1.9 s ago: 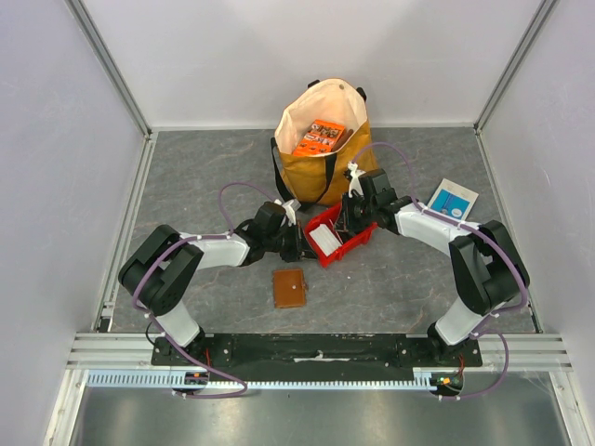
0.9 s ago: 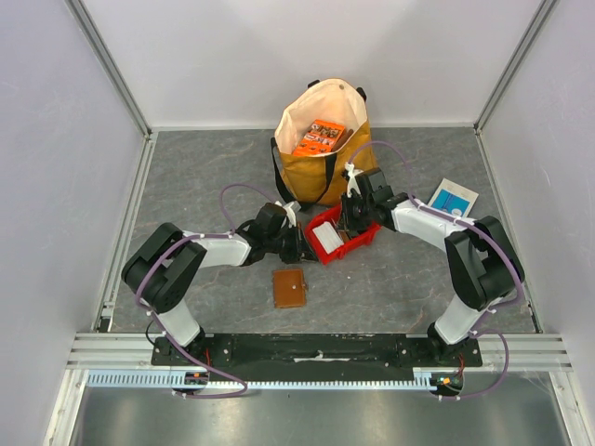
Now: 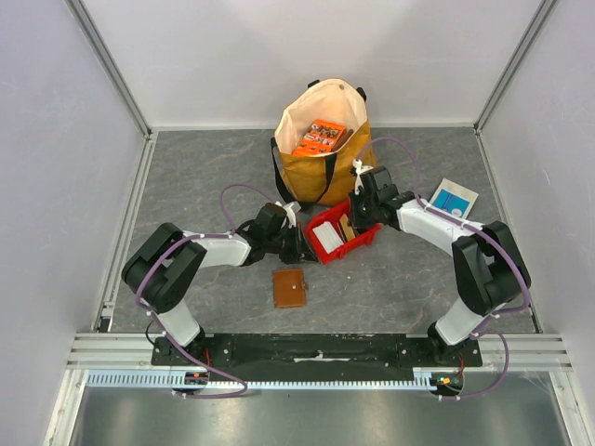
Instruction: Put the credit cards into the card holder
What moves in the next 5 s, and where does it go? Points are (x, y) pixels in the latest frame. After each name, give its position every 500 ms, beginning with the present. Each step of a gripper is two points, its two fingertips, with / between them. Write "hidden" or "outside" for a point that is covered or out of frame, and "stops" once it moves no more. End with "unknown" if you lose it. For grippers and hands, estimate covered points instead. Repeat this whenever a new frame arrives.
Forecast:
gold card with black stripe: (346, 228) (346, 226) (350, 212) (340, 223) (332, 232) (332, 236) (331, 244) (331, 246) (331, 245) (327, 239) (326, 236)
robot's left gripper: (317, 260)/(317, 260) (317, 260)/(317, 260) (313, 248)/(317, 247) (299, 225)/(309, 223) (310, 227)/(314, 227) (321, 231)/(321, 231) (321, 229)/(322, 229) (321, 232)/(321, 232) (320, 227)/(320, 227) (316, 222)/(316, 222) (315, 219)/(315, 219)
robot's right gripper: (350, 223)/(350, 223) (348, 228)/(348, 228) (353, 209)/(353, 209) (344, 223)/(344, 223) (337, 233)/(337, 233) (335, 237)/(335, 237) (335, 244)/(335, 244) stops

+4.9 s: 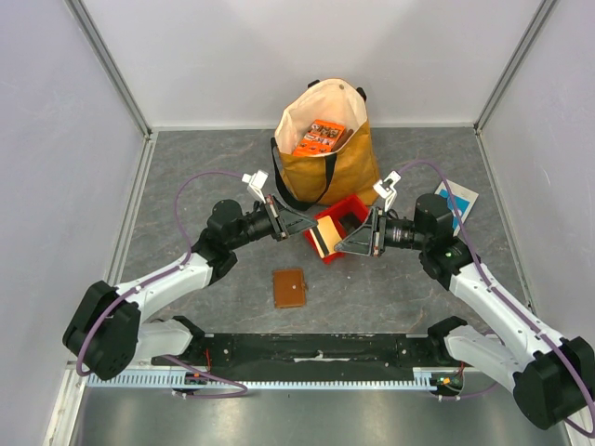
gold card with black stripe: (326, 237) (327, 235) (327, 232) (333, 226) (344, 216) (355, 206) (362, 202) (366, 202) (371, 201) stops
second gold card with black stripe: (325, 236) (326, 233) (327, 231) (333, 225) (340, 218) (346, 211) (350, 210) (352, 215) (355, 221) hidden hidden
robot's left gripper: (315, 220)/(315, 220) (315, 219)/(315, 219) (316, 218)/(316, 218) (323, 212)/(323, 212) (337, 199)/(337, 199) (339, 204)/(341, 202) (339, 210)/(344, 207) (345, 211)/(345, 211) (355, 215)/(355, 215) (361, 231)/(362, 232) (364, 237)/(368, 239)
robot's right gripper: (335, 248)/(337, 247) (337, 250)/(337, 250) (339, 249)/(339, 249) (344, 242)/(344, 242) (356, 227)/(356, 227) (363, 224)/(363, 224) (368, 215)/(368, 215) (372, 216)/(372, 216) (376, 214)/(376, 214) (379, 211)/(379, 211) (381, 211)/(381, 211)

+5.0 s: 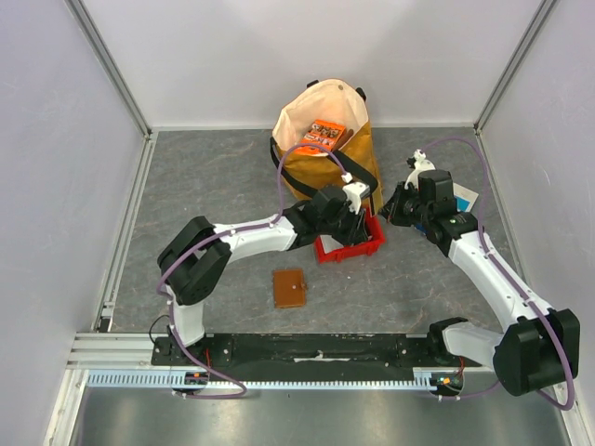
gold card with black stripe: (375, 200) (375, 200) (367, 208) (352, 220) (349, 221) (347, 226) (347, 235) (348, 238) (350, 237) (351, 235) (329, 272)
robot's left gripper: (363, 237)/(367, 239) (364, 243)/(368, 246) (316, 232)/(325, 234) (332, 226)/(332, 225) (345, 224)/(345, 224) (345, 229)/(345, 229) (344, 240)/(344, 240) (345, 242)/(345, 242) (346, 240)/(346, 240) (343, 243)/(343, 245) (277, 264)/(293, 259)
robot's right gripper: (380, 211)/(380, 211) (382, 212)/(382, 212) (374, 229)/(374, 229) (362, 237)/(362, 237) (360, 239)/(360, 239) (358, 236)/(363, 236) (355, 232)/(358, 230) (353, 234)/(354, 233) (353, 236)/(353, 236) (354, 236)/(354, 236) (330, 275)/(330, 275)

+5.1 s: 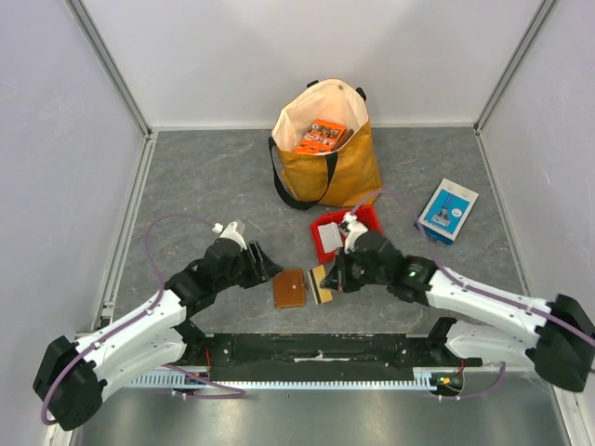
gold card with black stripe: (320, 284) (296, 285) (302, 278) (311, 279) (305, 278) (297, 277) (277, 284) (264, 290) (265, 292) (272, 291) (283, 284)
brown leather card holder: (289, 288) (289, 288) (289, 288) (289, 288) (287, 287) (285, 285) (274, 288) (264, 291) (262, 293) (266, 292) (274, 288)
robot's left gripper: (269, 272)/(281, 268) (261, 289)/(261, 289) (267, 290)/(267, 290) (272, 289)/(272, 289) (273, 290)/(273, 290) (272, 291)/(272, 291) (263, 290)/(263, 290) (250, 294)/(253, 293) (248, 283)/(259, 276) (249, 284)/(252, 282) (257, 287)/(257, 287)
robot's right gripper: (322, 284)/(322, 284) (297, 286)/(297, 286) (303, 278)/(303, 278) (313, 278)/(313, 278) (310, 280)/(310, 280) (302, 277)/(302, 277) (273, 285)/(273, 285) (262, 291)/(262, 291) (268, 293)/(268, 293) (270, 292)/(270, 292) (287, 279)/(287, 279)

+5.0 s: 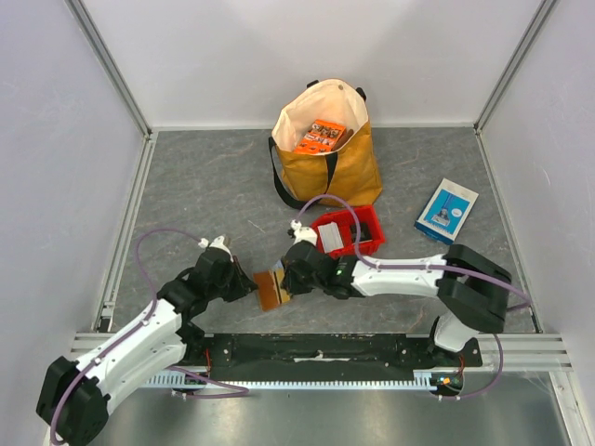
gold card with black stripe: (280, 286) (305, 267) (306, 266) (304, 269) (301, 280) (311, 282) (313, 284) (294, 283) (301, 270) (293, 279) (302, 288)
brown leather card holder: (272, 289) (287, 284) (288, 285) (289, 286) (287, 288) (287, 291) (289, 293) (285, 297) (289, 289) stops
robot's left gripper: (256, 286)/(256, 286) (265, 280)/(265, 280) (267, 278)/(267, 278) (271, 275)/(271, 275) (271, 275)/(271, 275) (266, 280)/(266, 280) (262, 286)/(262, 286) (262, 294)/(262, 294) (266, 282)/(266, 282) stops
robot's right gripper: (283, 283)/(283, 283) (308, 269)/(308, 269) (316, 273)/(316, 273) (304, 268)/(304, 268) (301, 280)/(301, 280) (313, 281)/(313, 281) (312, 284)/(312, 284) (294, 282)/(294, 282) (306, 271)/(306, 271) (290, 278)/(290, 278) (303, 287)/(303, 287)

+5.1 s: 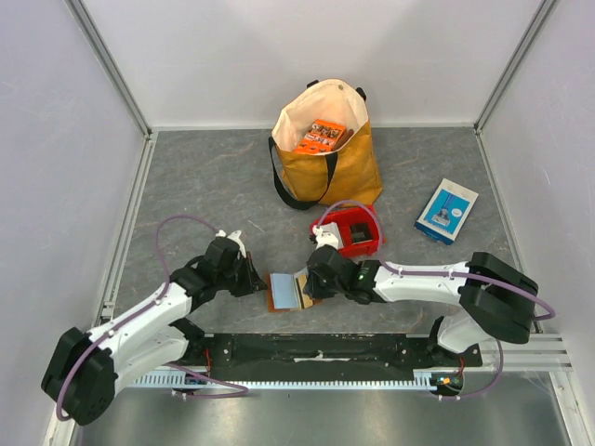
robot's right gripper: (306, 289)/(306, 289) (307, 287)/(307, 287) (308, 285)/(308, 285) (307, 285)/(307, 285) (304, 284)/(304, 284) (306, 287)/(306, 287) (303, 288)/(303, 288) (296, 291)/(296, 291) (300, 288)/(312, 288) (295, 294)/(304, 293) (292, 294)/(302, 293)

